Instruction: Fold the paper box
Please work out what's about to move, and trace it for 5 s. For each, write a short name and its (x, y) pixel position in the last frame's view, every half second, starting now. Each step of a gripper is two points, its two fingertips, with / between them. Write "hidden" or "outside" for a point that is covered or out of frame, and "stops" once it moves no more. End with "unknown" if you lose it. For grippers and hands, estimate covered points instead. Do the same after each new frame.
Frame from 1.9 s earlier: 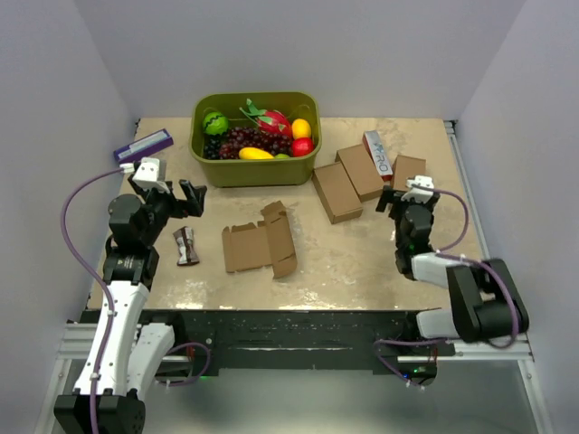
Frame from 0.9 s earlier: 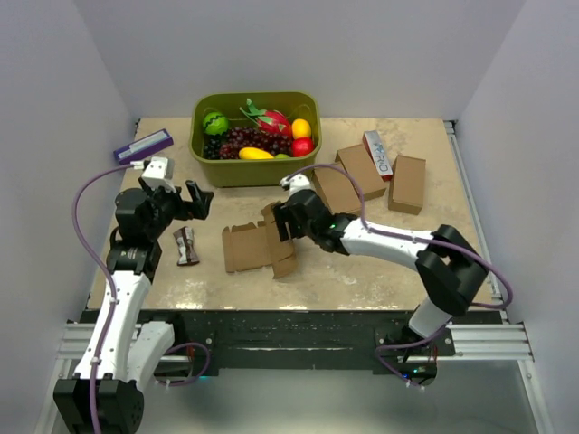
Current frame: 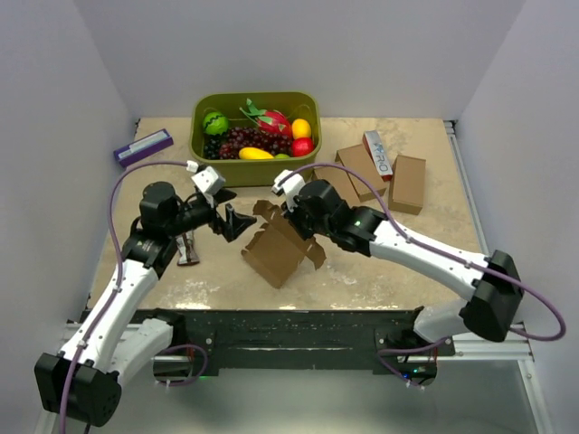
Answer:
unfolded brown cardboard box: (282, 244) (287, 256) (289, 260) (287, 252) (285, 244) (285, 240) (290, 243) (292, 244) (299, 241) (303, 242) (304, 243)
robot's left gripper: (236, 195)/(255, 217) (245, 198)/(260, 225) (263, 216)/(268, 227) (264, 219)/(264, 219) (257, 214)/(257, 214) (262, 217)/(262, 217) (266, 221)/(266, 221) (267, 224)/(267, 224) (263, 224)/(271, 234) (252, 214)/(273, 228) (242, 239)/(262, 247)
robot's right gripper: (291, 221)/(291, 221) (297, 230)/(297, 230) (296, 234)/(297, 234) (296, 227)/(317, 207) (286, 218)/(306, 221) (288, 208)/(301, 219) (300, 202)/(309, 217) (298, 208)/(302, 215) (296, 217)/(296, 217) (296, 222)/(296, 222) (297, 224)/(297, 224)

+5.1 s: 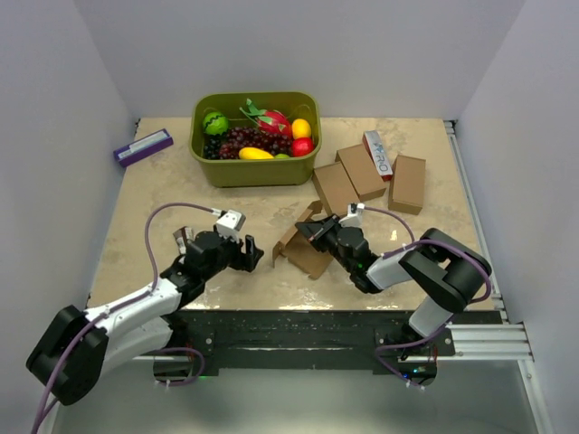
robot's left gripper: (243, 243)/(262, 250) (258, 248)/(273, 256) (272, 251)/(284, 259) (276, 246)/(286, 253) (276, 242)/(286, 248) (278, 241)/(289, 247) (280, 238)/(287, 242) (278, 233)/(288, 240) (275, 229)/(289, 241) (284, 228)/(296, 239) (278, 226)/(296, 242)

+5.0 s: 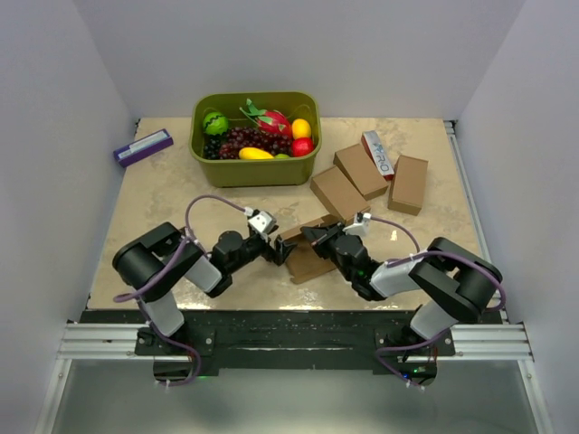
robot's left gripper: (278, 225)/(296, 242) (267, 218)/(287, 231) (270, 227)/(287, 231) (277, 232)/(287, 235) (266, 221)/(287, 230) (244, 235)/(261, 241) (254, 242)/(268, 251) (269, 241)/(280, 250) (277, 239)/(286, 247) (284, 238)/(289, 241) (291, 232)/(296, 234)

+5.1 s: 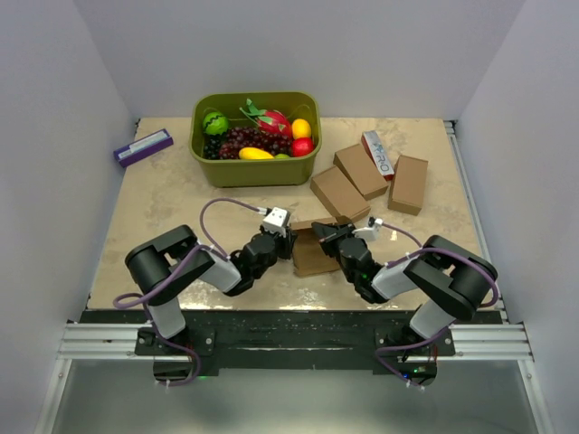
unfolded brown cardboard box: (316, 246) (315, 244) (308, 243) (300, 249) (296, 258) (295, 259) (295, 258) (285, 264) (285, 275) (287, 275) (292, 274)
robot's left gripper: (291, 231)/(297, 233) (292, 230)/(297, 231) (280, 225)/(284, 227) (274, 235)/(277, 237) (271, 242)/(275, 244) (273, 241)/(276, 244) (275, 239)/(279, 241) (270, 239)/(273, 241) (271, 248)/(273, 249) (272, 248)/(274, 248) (277, 247)/(278, 248)
robot's right gripper: (312, 226)/(312, 226) (313, 227)/(313, 227) (318, 230)/(330, 238) (328, 238)/(354, 238) (329, 248)/(353, 245) (329, 250)/(331, 250) (323, 257)/(323, 257) (315, 260)/(317, 259) (303, 252)/(324, 255) (287, 255)/(299, 265) (289, 250)/(299, 261)

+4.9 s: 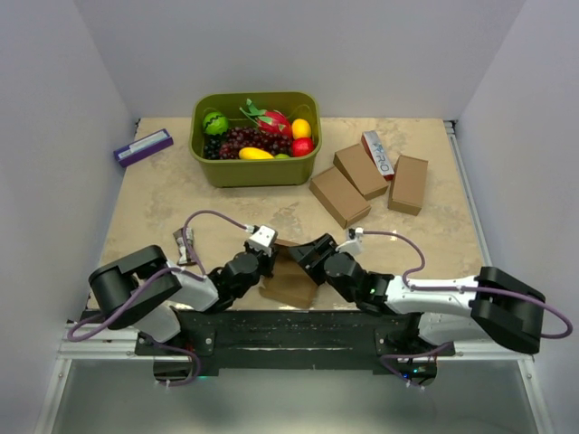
unfolded brown cardboard box: (291, 274) (293, 274) (296, 273) (297, 272) (297, 272) (296, 270) (304, 262) (298, 261) (294, 265) (293, 273) (292, 272)
robot's right gripper: (288, 249)/(299, 261) (292, 246)/(300, 257) (297, 247)/(301, 253) (297, 246)/(298, 249) (297, 246)/(298, 249) (298, 245)/(300, 248) (302, 249)/(304, 251) (307, 246)/(314, 253) (326, 248)/(353, 253) (323, 265)/(346, 265) (329, 267)/(329, 267)

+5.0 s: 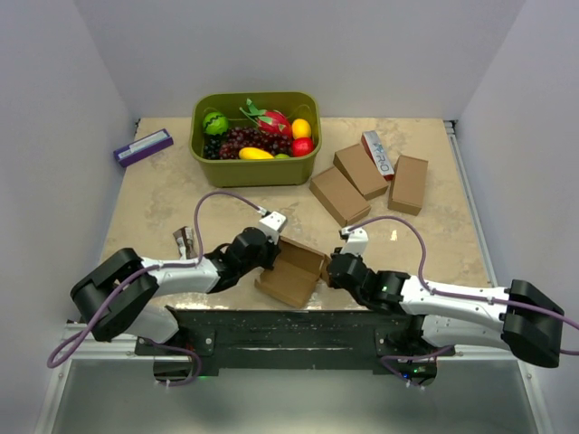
robot's left gripper: (277, 247)/(278, 248) (277, 241)/(277, 242) (278, 239)/(279, 239) (263, 244)/(281, 253) (251, 222)/(275, 230) (257, 225)/(277, 230) (260, 226)/(279, 231) (264, 230)/(277, 233) (270, 232)/(274, 233) stops
robot's right gripper: (329, 267)/(329, 267) (326, 267)/(326, 267) (325, 266)/(325, 266) (327, 264)/(327, 264) (330, 255)/(330, 255) (324, 249)/(331, 247) (322, 247)/(349, 245) (311, 245)/(334, 245) (306, 248)/(327, 248) (290, 249)/(310, 249) (295, 251)/(313, 255)

